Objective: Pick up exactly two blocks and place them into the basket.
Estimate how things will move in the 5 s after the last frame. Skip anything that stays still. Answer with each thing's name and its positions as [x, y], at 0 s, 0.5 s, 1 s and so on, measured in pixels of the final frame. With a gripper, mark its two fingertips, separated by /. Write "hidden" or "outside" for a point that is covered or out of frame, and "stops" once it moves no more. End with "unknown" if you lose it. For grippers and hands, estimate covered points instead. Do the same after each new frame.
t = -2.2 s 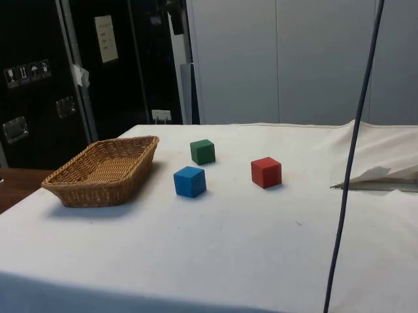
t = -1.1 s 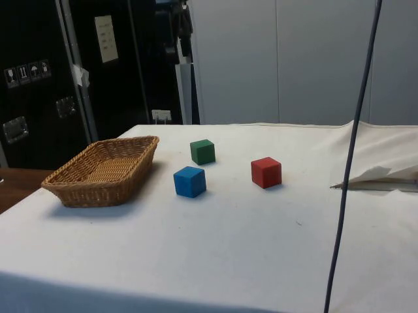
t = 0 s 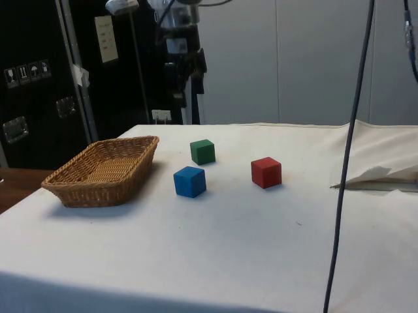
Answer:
green cube: [202, 152] [202, 152] [202, 152] [202, 152] [202, 152] [202, 153] [202, 153] [203, 153] [203, 153] [197, 142] [190, 129]
black two-finger gripper: [181, 106]/[199, 93] [183, 116]/[201, 102] [189, 129]/[206, 115] [190, 141]/[207, 128] [188, 151]/[206, 139] [190, 154]/[207, 139] [190, 152]/[208, 139] [193, 153]/[213, 143] [196, 157]/[212, 148] [192, 147]/[206, 137] [185, 134]/[199, 124]

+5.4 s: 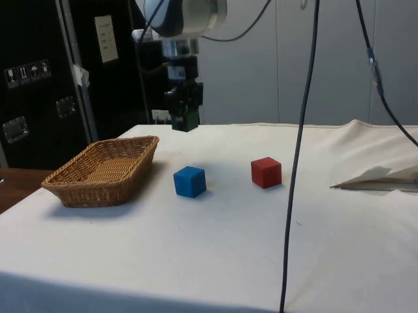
green cube: [185, 119] [161, 108] [142, 116] [130, 129] [127, 142] [125, 155] stops
black two-finger gripper: [180, 123]/[193, 113] [157, 113]/[168, 102] [136, 122]/[150, 110] [123, 134]/[139, 123] [119, 144]/[138, 133] [114, 154]/[137, 143] [113, 143]/[136, 132] [111, 126]/[135, 115] [110, 110]/[135, 98] [121, 115]/[147, 103] [138, 131]/[161, 118]

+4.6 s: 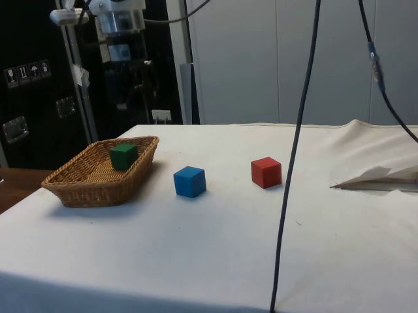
blue cube: [190, 182] [190, 182] [190, 182] [190, 182] [190, 182] [190, 182] [190, 180] [180, 166] [161, 149] [139, 139] [117, 148]
black two-finger gripper: [123, 116]/[149, 104] [141, 135]/[164, 122] [159, 151]/[181, 138] [178, 169]/[197, 154] [179, 176]/[198, 159] [180, 186]/[200, 170] [183, 186]/[196, 173] [174, 172]/[185, 160] [154, 155]/[166, 143] [132, 145]/[145, 133] [110, 154]/[124, 142]

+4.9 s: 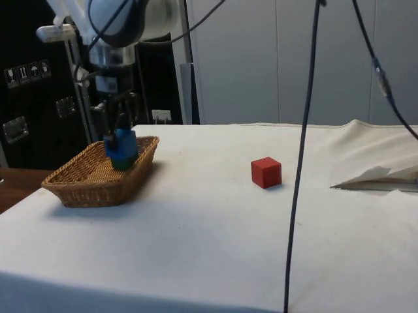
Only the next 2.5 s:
blue cube: [120, 144] [106, 165] [107, 169] [107, 174] stops
black two-finger gripper: [113, 150]/[127, 138] [97, 172]/[112, 158] [96, 166]/[115, 152] [94, 161]/[118, 146] [102, 149]/[127, 134] [110, 139]/[135, 125]

